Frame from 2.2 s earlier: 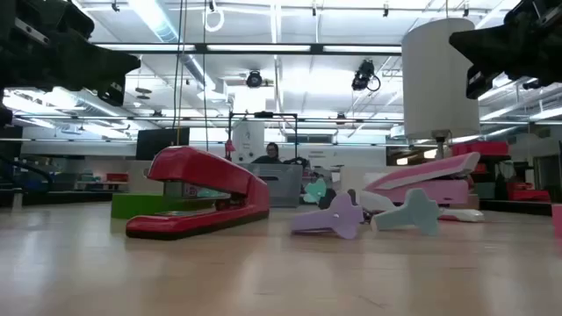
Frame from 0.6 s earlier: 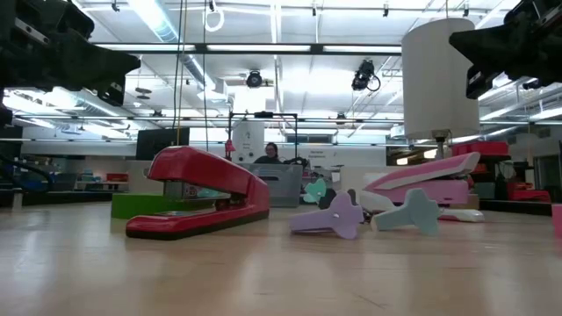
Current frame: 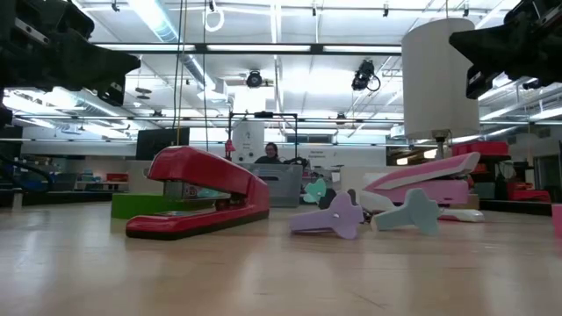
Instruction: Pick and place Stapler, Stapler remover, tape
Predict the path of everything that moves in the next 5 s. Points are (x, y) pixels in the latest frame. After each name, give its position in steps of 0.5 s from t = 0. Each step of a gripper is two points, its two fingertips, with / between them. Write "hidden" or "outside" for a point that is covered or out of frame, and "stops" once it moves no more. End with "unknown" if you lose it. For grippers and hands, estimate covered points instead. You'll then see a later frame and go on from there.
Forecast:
robot's left gripper: (138, 66)/(137, 65) (138, 66)/(137, 65) (138, 66)/(137, 65) (138, 66)/(137, 65) (138, 66)/(137, 65) (138, 66)/(137, 65) (138, 66)/(137, 65) (138, 65)/(137, 65) (138, 20)/(137, 19) outside outside

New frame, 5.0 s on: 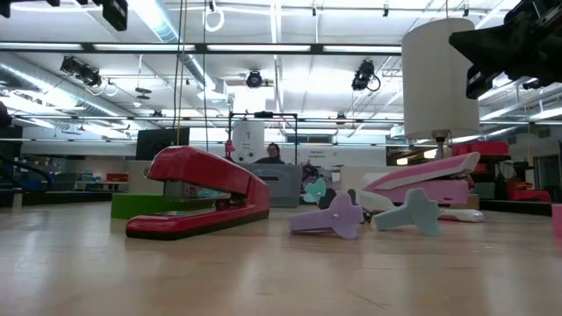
robot's left gripper: outside outside outside (203, 33)/(203, 32) (209, 71)/(209, 70) (185, 102)/(186, 102) (150, 139)/(150, 138) (143, 157)/(149, 155) (137, 172)/(153, 169) (146, 193)/(164, 194) (149, 200)/(167, 204)

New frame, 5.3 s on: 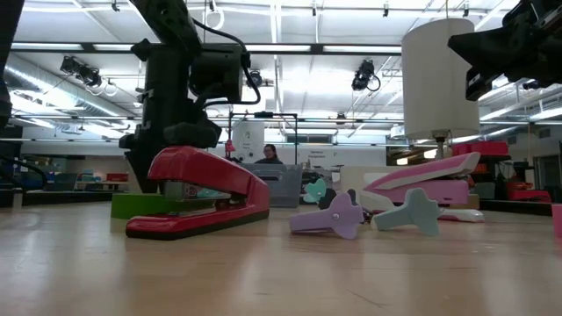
green tape roll: (163, 205) (163, 205) (165, 205) (166, 205) (163, 187) (215, 125) (227, 103) (205, 116) (191, 133) (181, 154) hidden
robot's left gripper: (150, 200)/(168, 203) (153, 201)/(164, 203) (155, 201)/(162, 202) (155, 201)/(162, 202) (146, 191)/(151, 192) (203, 133)/(208, 131) (213, 105)/(218, 105) (195, 115)/(199, 115) (179, 128)/(184, 129) (166, 151)/(172, 153) (168, 164)/(174, 165)

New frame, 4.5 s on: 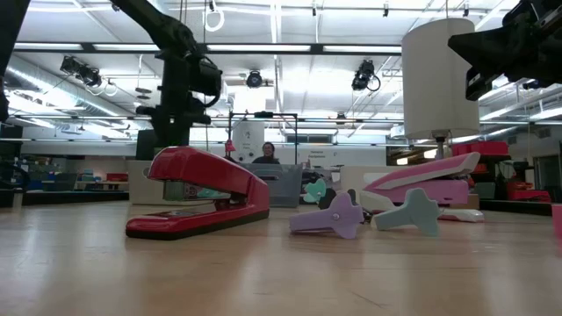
robot's left gripper: (166, 151)/(172, 153) (168, 164)/(174, 165) (168, 163)/(176, 165) (164, 162)/(180, 166) (168, 144)/(183, 145) (181, 122)/(194, 119) (179, 112)/(186, 107) (185, 108)/(184, 100) (162, 95)/(148, 82) (95, 61)/(43, 29) (8, 29)/outside

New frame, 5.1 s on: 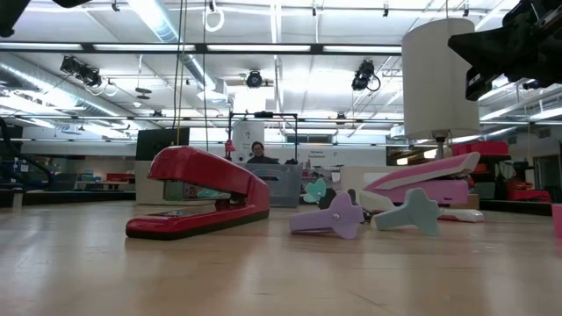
robot's left gripper: (3, 33)/outside (8, 58)/outside outside outside outside outside outside outside outside outside (54, 140)/(29, 134)

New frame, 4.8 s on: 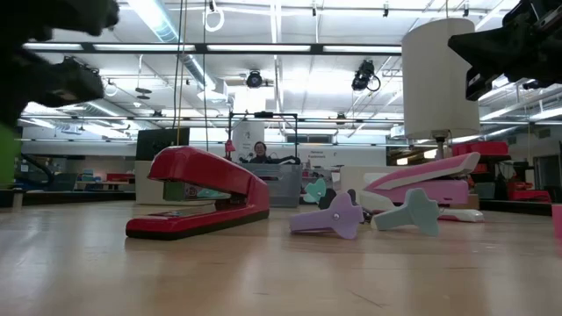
green tape roll: (2, 154) (73, 126) (144, 98) (193, 95) (195, 118) (186, 131) (185, 151) hidden hidden hidden hidden
robot's left gripper: outside (109, 126)/(96, 121) (174, 94)/(170, 88) (196, 109)/(197, 106) (185, 123)/(189, 122) (168, 127)/(173, 127) (168, 148)/(174, 148) (174, 160)/(180, 161) (170, 160)/(182, 162) (174, 153)/(190, 154) (189, 142)/(203, 142)

